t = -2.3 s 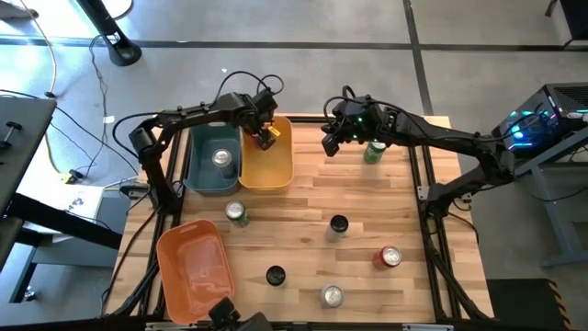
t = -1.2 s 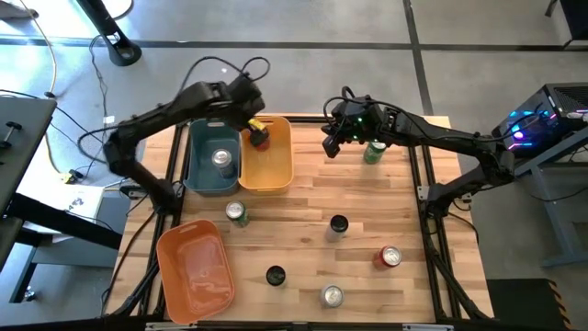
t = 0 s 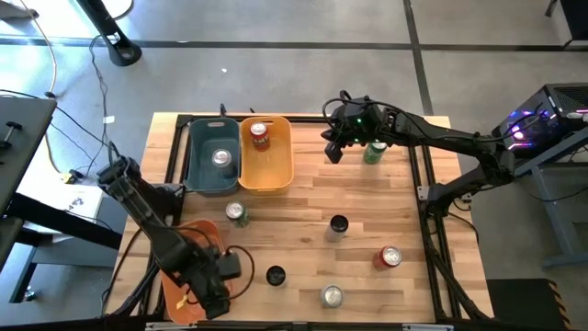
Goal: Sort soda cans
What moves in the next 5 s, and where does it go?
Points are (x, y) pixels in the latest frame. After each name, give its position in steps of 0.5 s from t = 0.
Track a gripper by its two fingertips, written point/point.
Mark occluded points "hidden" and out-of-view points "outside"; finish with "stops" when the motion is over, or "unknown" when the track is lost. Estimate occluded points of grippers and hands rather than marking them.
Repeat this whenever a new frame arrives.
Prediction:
orange plastic bin: (195, 271) (194, 271) (194, 270) (193, 287) (204, 268) (236, 208) (279, 155) (315, 133) (319, 120) (316, 130) (314, 137)
robot's left gripper: (224, 276)/(229, 304) (214, 298)/(221, 325) (219, 310)/(220, 313) (208, 307)/(208, 307) (200, 261)/(200, 261) (217, 196)/(217, 196) (261, 166)/(261, 166) (310, 146)/(310, 146) (319, 147)/(319, 147) (320, 156)/(320, 156) (317, 166)/(317, 166)
robot's right gripper: (321, 135)/(321, 135) (323, 137)/(323, 137) (324, 134)/(324, 134) (324, 134)/(324, 134) (324, 134)/(324, 134) (328, 128)/(328, 128) (348, 127)/(348, 127) (366, 125)/(366, 125) (365, 124)/(365, 124) (364, 124)/(364, 124) (348, 135)/(348, 135)

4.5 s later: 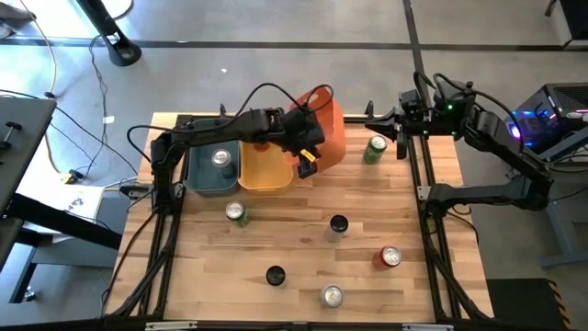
orange plastic bin: (316, 130) (314, 137) (311, 139) (310, 141) (319, 145) stops
robot's left gripper: (320, 156)/(320, 156) (317, 166)/(317, 166) (317, 167)/(317, 168) (318, 163)/(320, 173) (311, 158)/(313, 170) (260, 140)/(267, 150) (251, 171)/(254, 183) (245, 181)/(247, 194) (243, 197)/(240, 215) (233, 203)/(234, 223) (233, 197)/(235, 219)
robot's right gripper: (364, 124)/(364, 124) (348, 135)/(348, 135) (331, 142)/(331, 142) (333, 145)/(333, 145) (338, 148)/(338, 148) (334, 149)/(334, 149) (339, 145)/(339, 145) (334, 157)/(335, 156) (331, 183)/(334, 174) (333, 187)/(336, 173) (332, 181)/(337, 168)

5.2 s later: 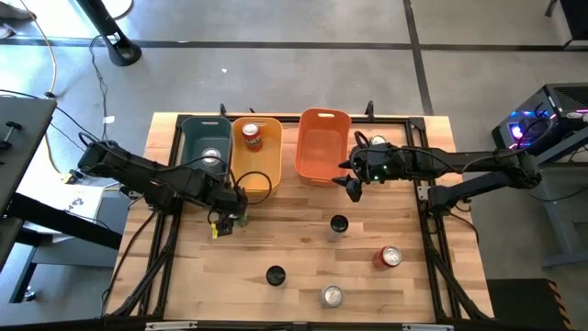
orange plastic bin: (322, 147) (322, 147) (322, 147) (322, 147) (320, 150) (316, 154) (312, 159) (309, 164) stops
green soda can: (237, 214) (239, 215) (259, 198) (290, 170) (300, 161) (296, 163) (295, 166) (297, 170) (307, 169) (316, 169) (315, 167)
robot's left gripper: (231, 199)/(232, 220) (237, 198)/(239, 219) (239, 207)/(241, 224) (278, 167)/(278, 188) (307, 144)/(308, 162) (296, 155)/(297, 172) (291, 173)/(293, 190) (295, 167)/(296, 184) (296, 161)/(298, 182) (307, 155)/(311, 176) (306, 162)/(311, 181)
robot's right gripper: (332, 179)/(338, 167) (331, 180)/(338, 167) (332, 180)/(338, 167) (339, 167)/(344, 154) (359, 145)/(364, 132) (352, 149)/(358, 137) (350, 151)/(356, 138) stops

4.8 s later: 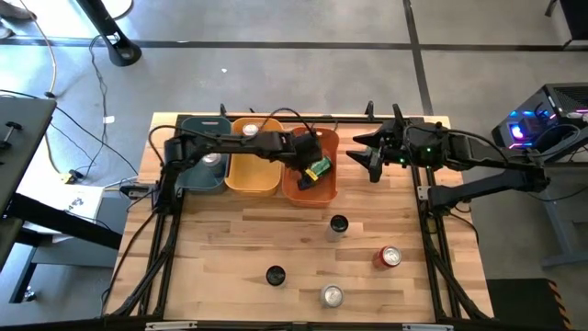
green soda can: (316, 168) (314, 165) (315, 157) (317, 153) (319, 149) (314, 146) stops
robot's left gripper: (308, 158)/(314, 178) (302, 164)/(306, 180) (304, 155)/(307, 172) (309, 137)/(310, 158) (310, 143)/(311, 164) (302, 138)/(302, 159) stops
robot's right gripper: (346, 152)/(352, 139) (345, 151)/(352, 138) (345, 150)/(351, 137) (339, 149)/(346, 138) (328, 154)/(337, 141) (334, 156)/(341, 141) (334, 142)/(342, 127) (329, 154)/(337, 133) (316, 157)/(325, 138) (306, 155)/(315, 139) (308, 155)/(315, 142)

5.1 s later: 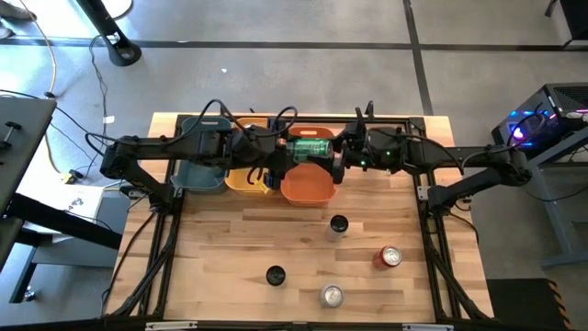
green soda can: (311, 149) (319, 143) (320, 153) (319, 157) (316, 154) stops
robot's left gripper: (301, 139)/(299, 161) (289, 131)/(292, 159) (276, 159)/(281, 181) (273, 166)/(282, 184) (272, 167)/(281, 185) stops
robot's right gripper: (308, 155)/(314, 143) (320, 151)/(327, 138) (319, 159)/(328, 147) (313, 158)/(322, 146) (314, 159)/(323, 147) (310, 160)/(321, 145) (307, 150)/(317, 135) (337, 142)/(348, 125) (367, 146)/(384, 137) (368, 145)/(385, 137) (367, 153)/(383, 145)

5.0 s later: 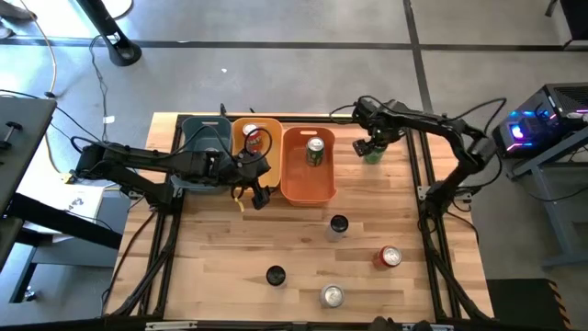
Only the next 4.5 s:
green soda can: (376, 150) (351, 149) (330, 152) (322, 170) stops
robot's left gripper: (271, 169)/(279, 188) (270, 168)/(278, 187) (270, 161)/(278, 180) (272, 165)/(279, 183) (273, 164)/(280, 183) (272, 164)/(280, 183) (272, 166)/(278, 185) (256, 169)/(260, 188) (247, 192)/(250, 206) (253, 191)/(258, 205)
robot's right gripper: (367, 153)/(383, 145) (368, 151)/(383, 143) (324, 159)/(336, 149) (320, 175)/(331, 164) (321, 175)/(332, 163) (317, 177)/(330, 162) (334, 166)/(348, 150) (341, 165)/(355, 148) (351, 197)/(361, 176) (384, 238)/(400, 218)

